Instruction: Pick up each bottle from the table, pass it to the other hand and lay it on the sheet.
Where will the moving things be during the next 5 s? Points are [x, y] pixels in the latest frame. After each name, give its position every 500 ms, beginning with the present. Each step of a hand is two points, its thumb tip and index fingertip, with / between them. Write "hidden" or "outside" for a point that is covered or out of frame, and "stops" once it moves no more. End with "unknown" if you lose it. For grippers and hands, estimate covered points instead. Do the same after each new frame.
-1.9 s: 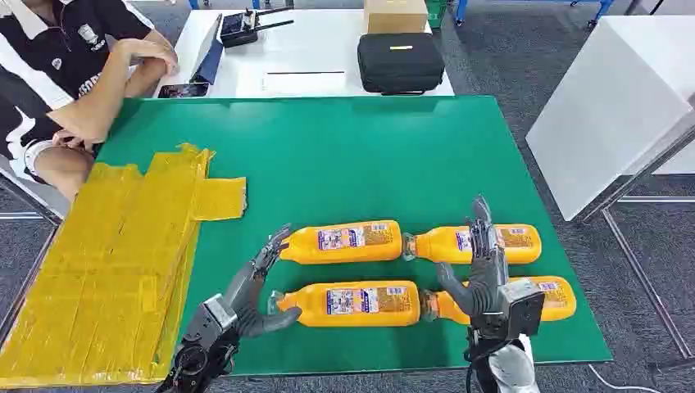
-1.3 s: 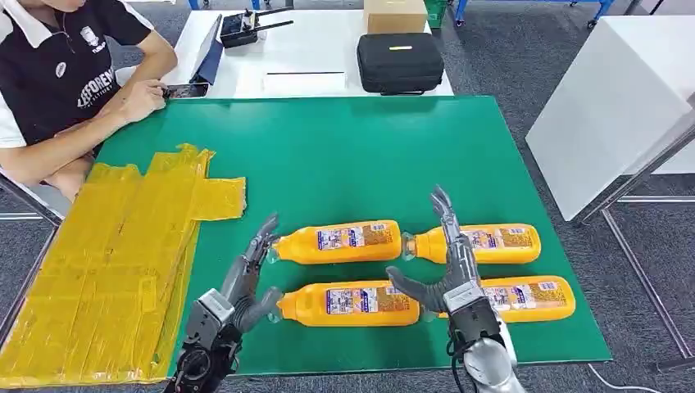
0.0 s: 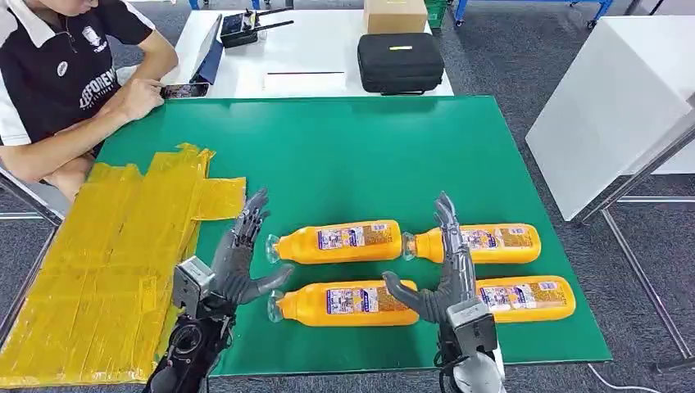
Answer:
left robot hand: [292, 268]/[265, 190] [293, 272]/[265, 195] [293, 277]/[266, 200] [294, 276]/[267, 197] [297, 272]/[271, 192] [300, 260]/[274, 178] [298, 251]/[272, 173] [296, 254]/[271, 177] [295, 253]/[270, 179] [295, 249]/[270, 176] [295, 245]/[270, 173]
right robot hand: [386, 275]/[440, 196] [391, 277]/[447, 200] [397, 280]/[454, 204] [397, 276]/[449, 201] [395, 251]/[423, 184] [376, 213]/[363, 151] [346, 227]/[320, 173] [347, 238]/[323, 184] [350, 247]/[329, 195] [356, 253]/[340, 205] [361, 257]/[350, 213]

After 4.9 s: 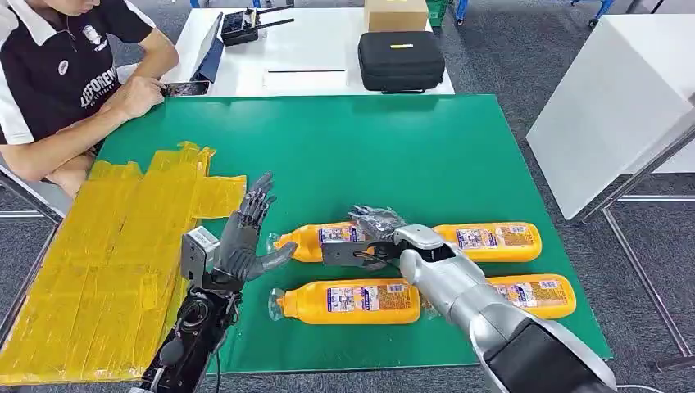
orange detergent bottle: [338, 242] [338, 239] [332, 218] [348, 173] [369, 158] [333, 180] [316, 202] [299, 224] [292, 225] [271, 215] [187, 195]
left robot hand: [295, 245]/[270, 174] [295, 243]/[270, 172] [295, 243]/[269, 172] [295, 248]/[270, 171] [305, 250]/[283, 163] [318, 242]/[302, 154] [319, 249]/[309, 172] [319, 255]/[317, 189] [318, 251]/[311, 185] [299, 238]/[285, 173] [215, 213]/[204, 157]
right robot hand: [361, 257]/[349, 213] [363, 255]/[353, 214] [364, 240]/[356, 200] [369, 213]/[378, 172] [361, 212]/[396, 170] [329, 235]/[362, 188] [313, 257]/[344, 207] [297, 279]/[326, 225] [296, 283]/[319, 222] [302, 279]/[321, 209] [319, 267]/[343, 185]
human hand on the left: [159, 80]/[165, 88] [160, 81]/[168, 89] [162, 82]/[173, 91] [163, 83]/[177, 93] [164, 83]/[179, 91] [164, 82]/[179, 86] [166, 82]/[182, 87] [168, 82]/[186, 88] stops

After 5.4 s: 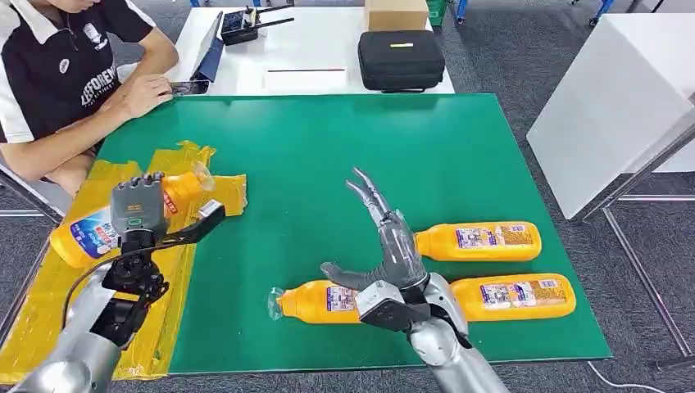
orange detergent bottle: [128, 218] [132, 235] [153, 230] [174, 226] [186, 228] [186, 232] [188, 228] [188, 170] [186, 78] [164, 89] [178, 84]
orange detergent bottle: [347, 303] [347, 303] [347, 303] [347, 303] [347, 303] [347, 303] [347, 303] [347, 297] [345, 287] [347, 244] [395, 204]
left robot hand: [152, 225]/[160, 175] [155, 248]/[167, 201] [176, 242]/[183, 192] [196, 236]/[198, 183] [215, 230]/[211, 175] [227, 226]/[220, 173] [235, 229]/[226, 177] [243, 231]/[230, 179] [252, 231]/[235, 178] [262, 245]/[244, 178] [293, 264]/[278, 182]
right robot hand: [323, 266]/[347, 182] [317, 265]/[338, 181] [325, 273]/[331, 195] [332, 281]/[325, 208] [347, 293]/[330, 225] [368, 313]/[344, 251] [376, 332]/[347, 274] [374, 328]/[349, 275] [368, 313]/[352, 265] [363, 285]/[366, 231] [381, 254]/[418, 208]
human hand on the left: [162, 78]/[172, 87] [159, 77]/[167, 85] [158, 78]/[167, 86] [158, 79]/[167, 86] [158, 79]/[169, 88] [165, 140]/[169, 156] [158, 193]/[146, 216] [146, 157]/[151, 179] [137, 82]/[182, 102] [160, 102]/[197, 116] [175, 111]/[203, 123]

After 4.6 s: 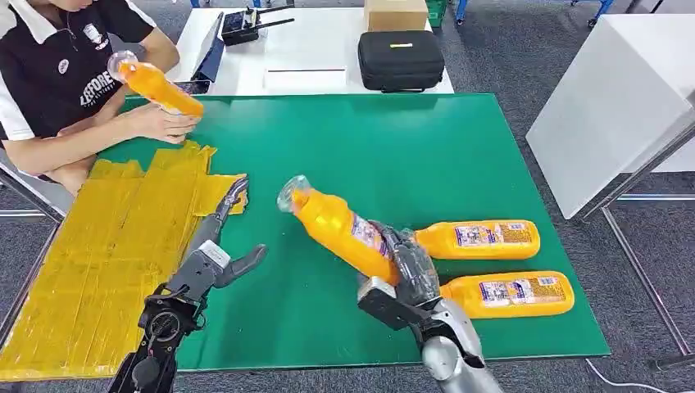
orange detergent bottle: [159, 89] [182, 82] stops
orange detergent bottle: [347, 235] [407, 196] [341, 213] [310, 223] [303, 230] [296, 237] [293, 239] [290, 234] [252, 209] [185, 204] [161, 215]
left robot hand: [265, 249]/[245, 178] [300, 268]/[287, 182] [306, 261]/[289, 192] [308, 258]/[295, 195] [307, 256]/[303, 194] [306, 255]/[312, 193] [306, 253]/[310, 197] [304, 245]/[300, 195] [276, 223]/[258, 175] [213, 220]/[209, 172] [189, 231]/[200, 186]
right robot hand: [362, 279]/[370, 223] [386, 248]/[430, 204] [337, 266]/[364, 210] [315, 277]/[334, 216] [309, 283]/[327, 223] [303, 290]/[321, 230] [301, 292]/[318, 232] [304, 296]/[323, 227] [332, 286]/[367, 213] [373, 264]/[426, 197] [396, 255]/[457, 191]
human hand on the left: [165, 106]/[200, 118] [178, 112]/[204, 124] [164, 94]/[179, 103] [158, 85]/[167, 93] [156, 83]/[165, 90] [155, 80]/[164, 87] [155, 79]/[164, 85] stops

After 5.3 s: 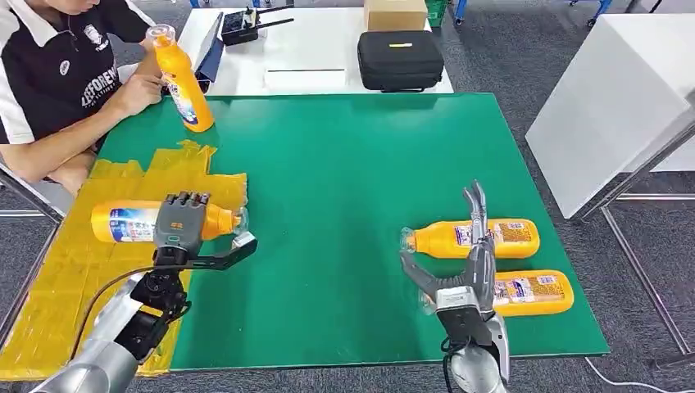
orange detergent bottle: [166, 221] [176, 217] [186, 213] [197, 210] [197, 210] [197, 210] [193, 199] [180, 168] [163, 127] [147, 86] [157, 93]
left robot hand: [197, 238]/[207, 195] [215, 235]/[205, 180] [233, 233]/[203, 165] [251, 230]/[201, 150] [255, 229]/[204, 147] [255, 229]/[205, 146] [255, 228]/[208, 147] [258, 229]/[214, 150] [262, 232]/[220, 153] [266, 236]/[227, 156] [268, 230]/[227, 151]
right robot hand: [403, 254]/[466, 190] [421, 250]/[464, 187] [438, 247]/[462, 184] [456, 243]/[460, 181] [460, 252]/[462, 196] [468, 259]/[463, 206] [487, 259]/[489, 211] [499, 257]/[506, 210] [503, 255]/[510, 212] [507, 254]/[515, 213] [498, 254]/[497, 207]
human hand on the left: [155, 77]/[166, 81] [156, 77]/[167, 82] [157, 78]/[168, 83] [157, 78]/[169, 84] [157, 79]/[170, 84] [156, 78]/[168, 84] [153, 129]/[156, 154] [154, 152]/[160, 184] [155, 130]/[173, 153] [155, 107]/[186, 123] [153, 108]/[181, 125]

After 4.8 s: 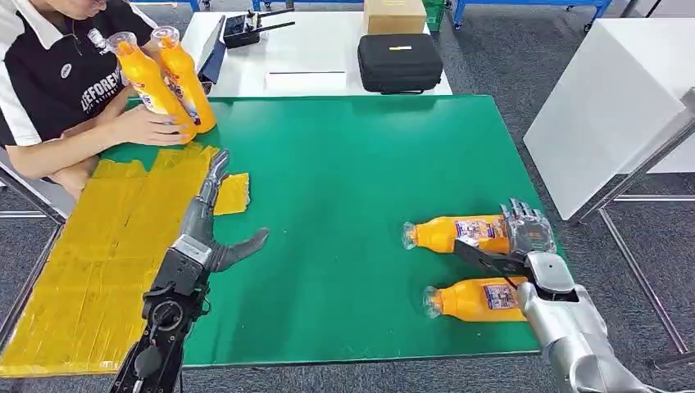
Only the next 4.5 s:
orange detergent bottle: [475, 235] [472, 234] [470, 233] [465, 225] [443, 197] [419, 191] [354, 201] [305, 216] [294, 219] [291, 218]
left robot hand: [267, 230]/[226, 151] [269, 231]/[229, 152] [270, 231]/[231, 153] [271, 233]/[233, 154] [280, 244]/[249, 162] [309, 259]/[293, 168] [322, 260]/[311, 167] [320, 254]/[304, 164] [316, 249]/[298, 174] [314, 248]/[294, 182]
right robot hand: [501, 254]/[502, 205] [494, 253]/[491, 209] [490, 253]/[485, 211] [483, 248]/[483, 206] [447, 232]/[466, 184] [390, 227]/[426, 191] [330, 242]/[368, 203] [300, 269]/[332, 222] [293, 273]/[324, 225] [291, 272]/[321, 223]
human hand on the left: [155, 109]/[187, 126] [149, 107]/[172, 123] [143, 98]/[159, 112] [137, 85]/[151, 94] [140, 89]/[154, 98] [139, 86]/[153, 95] stops

